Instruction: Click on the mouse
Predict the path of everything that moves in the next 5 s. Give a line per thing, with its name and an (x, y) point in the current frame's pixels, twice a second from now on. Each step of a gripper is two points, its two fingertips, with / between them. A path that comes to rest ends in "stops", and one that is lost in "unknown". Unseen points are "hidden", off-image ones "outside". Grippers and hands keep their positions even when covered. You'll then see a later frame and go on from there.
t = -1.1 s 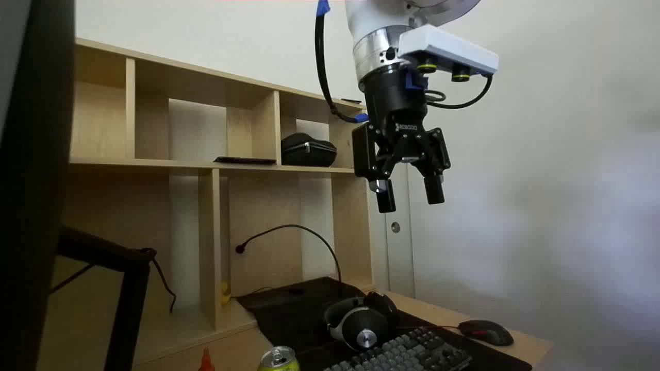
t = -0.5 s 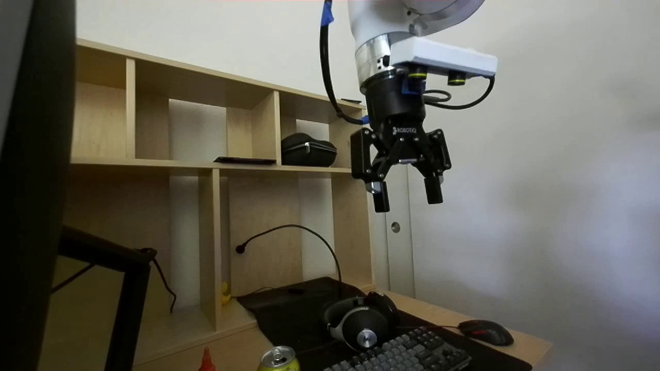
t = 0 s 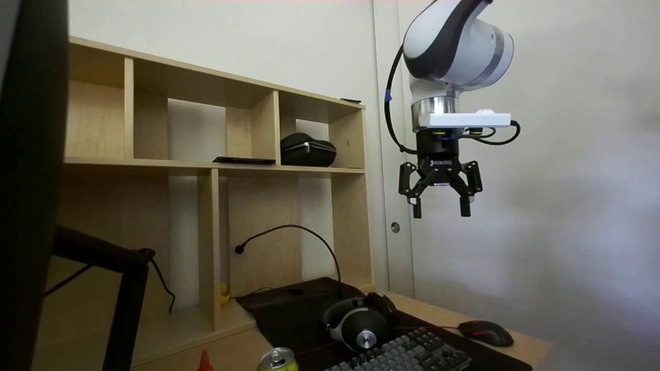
gripper: (462, 216)/(419, 217) (461, 228)/(418, 231) (477, 263)/(438, 262) (477, 274)/(439, 272) (471, 292)/(439, 284) (467, 302)/(439, 291) (464, 316)/(439, 302) (474, 321)/(448, 308) (474, 321)/(448, 307) (474, 322)/(448, 308) (466, 326)/(442, 310)

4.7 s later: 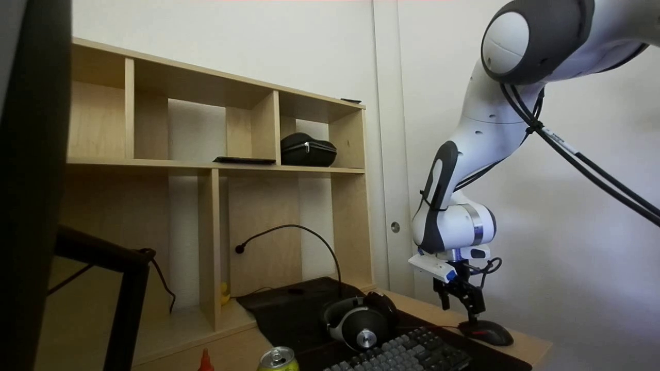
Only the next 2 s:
gripper: (473, 324)/(447, 309) (465, 325)/(441, 309) (456, 316)/(434, 299) (462, 323)/(439, 306) (464, 324)/(440, 307)

